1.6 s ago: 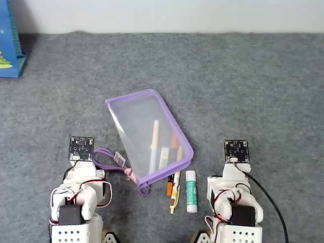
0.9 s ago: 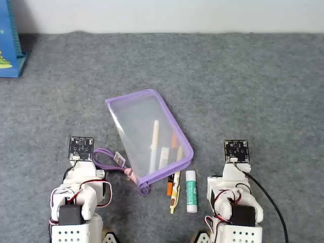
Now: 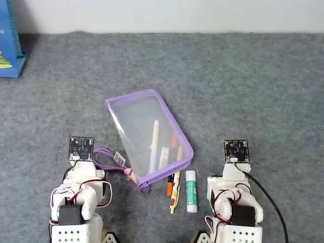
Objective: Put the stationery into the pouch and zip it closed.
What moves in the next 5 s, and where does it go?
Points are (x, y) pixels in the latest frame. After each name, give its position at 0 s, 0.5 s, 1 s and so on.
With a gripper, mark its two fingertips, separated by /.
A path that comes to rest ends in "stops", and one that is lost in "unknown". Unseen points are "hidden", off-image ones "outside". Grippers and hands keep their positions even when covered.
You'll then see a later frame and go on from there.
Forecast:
clear pouch with purple trim: (149, 138) (149, 138) (149, 138) (149, 138) (149, 138) (142, 131) (128, 116) (123, 107) stops
right gripper: (224, 173)/(229, 173) (220, 171)/(225, 171) (217, 170)/(221, 169) (206, 171)/(211, 169) (193, 163)/(198, 159) (179, 148)/(184, 145) (168, 132)/(173, 130) (163, 125)/(168, 122) (152, 134)/(158, 130) (140, 142)/(147, 138) (138, 147)/(147, 141)

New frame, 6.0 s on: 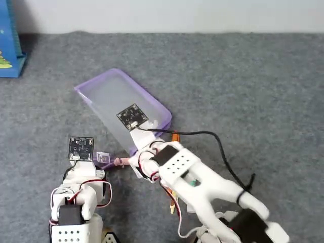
clear pouch with purple trim: (124, 109) (124, 109) (124, 110) (124, 110) (125, 108) (128, 103) (137, 99) (143, 100) (143, 101) stops
right gripper: (138, 154)/(153, 145) (133, 157)/(147, 146) (134, 157)/(147, 146) (134, 158)/(143, 151) (137, 153)/(141, 150) (148, 139)/(152, 136) (169, 129)/(174, 126) (177, 134)/(181, 133) (176, 140)/(181, 140) (172, 144)/(180, 143) (170, 146)/(182, 143)

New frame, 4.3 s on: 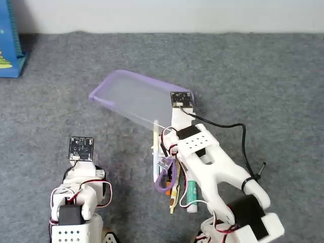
clear pouch with purple trim: (144, 102) (143, 103) (140, 104) (136, 105) (136, 105) (136, 105) (136, 105) (134, 106) (132, 107) stops
left gripper: (85, 166)/(90, 166) (85, 166)/(90, 166) (85, 166)/(90, 166) (85, 166)/(90, 166) (85, 166)/(90, 166) (85, 166)/(90, 166) (85, 166)/(90, 166) (85, 166)/(90, 166) (85, 166)/(91, 166) (85, 164)/(91, 165) (82, 154)/(103, 154)
right gripper: (173, 143)/(179, 143) (171, 145)/(182, 144) (169, 146)/(181, 141) (162, 160)/(174, 150) (163, 155)/(175, 146) (166, 153)/(175, 147) (167, 153)/(172, 150) (162, 152)/(166, 150) (157, 153)/(161, 150) (153, 150)/(157, 147) (147, 150)/(151, 146)

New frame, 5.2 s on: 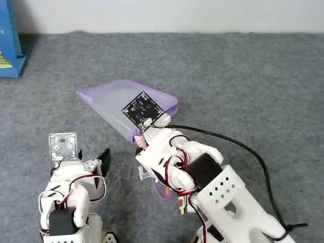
clear pouch with purple trim: (129, 107) (129, 107) (128, 109) (125, 109) (127, 105) (132, 101) (125, 103) (114, 109) stops
left gripper: (81, 149)/(109, 148) (91, 142)/(123, 143) (97, 138)/(130, 143) (97, 136)/(129, 141) (95, 134)/(116, 136) (96, 133)/(104, 134) (93, 136)/(98, 137) (73, 147)/(96, 143) (54, 156)/(89, 144) stops
right gripper: (145, 150)/(149, 147) (145, 150)/(149, 147) (143, 153)/(147, 150) (140, 158)/(144, 154) (139, 158)/(143, 155) (138, 158)/(142, 155) (141, 154)/(149, 147) (142, 156)/(155, 144) (136, 163)/(149, 151) (128, 175)/(140, 162) (127, 177)/(135, 167)

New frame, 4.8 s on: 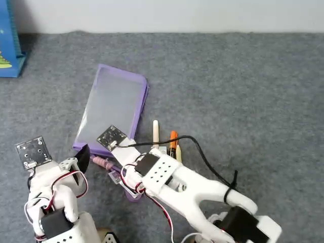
clear pouch with purple trim: (112, 111) (113, 111) (113, 112) (121, 115) (134, 116) (137, 115) (138, 114) (139, 111) (140, 110) (139, 112) (142, 122)
left gripper: (52, 156)/(88, 144) (52, 157)/(88, 144) (53, 157)/(88, 145) (56, 155)/(92, 145) (71, 157)/(111, 154) (81, 159)/(124, 161) (86, 156)/(130, 159) (88, 153)/(132, 156) (88, 151)/(132, 154) (88, 152)/(132, 155) (89, 153)/(133, 157)
right gripper: (127, 175)/(137, 162) (128, 179)/(134, 172) (131, 176)/(135, 171) (147, 158)/(151, 154) (156, 141)/(160, 137) (150, 134)/(155, 130) (146, 131)/(151, 127) (144, 133)/(149, 129) (138, 146)/(143, 142) (138, 150)/(143, 146) (141, 167)/(146, 161)

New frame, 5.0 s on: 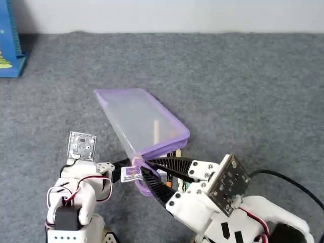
clear pouch with purple trim: (142, 122) (141, 124) (138, 125) (137, 124) (135, 123) (130, 112) (129, 112) (139, 115) (145, 116) (143, 119) (142, 122)
left gripper: (89, 153)/(133, 157) (87, 156)/(130, 163) (96, 162)/(139, 175) (94, 159)/(135, 169) (94, 158)/(131, 165) (94, 152)/(112, 153) (94, 150)/(99, 150) (94, 150)/(108, 153) (98, 150)/(126, 157) (104, 147)/(139, 159) (105, 146)/(139, 158)
right gripper: (141, 167)/(146, 161) (139, 159)/(143, 154) (138, 156)/(143, 151) (139, 154)/(144, 149) (139, 154)/(143, 149) (139, 154)/(144, 149) (150, 148)/(154, 144) (152, 146)/(156, 142) (150, 144)/(155, 139) (146, 145)/(150, 140) (144, 146)/(148, 142)

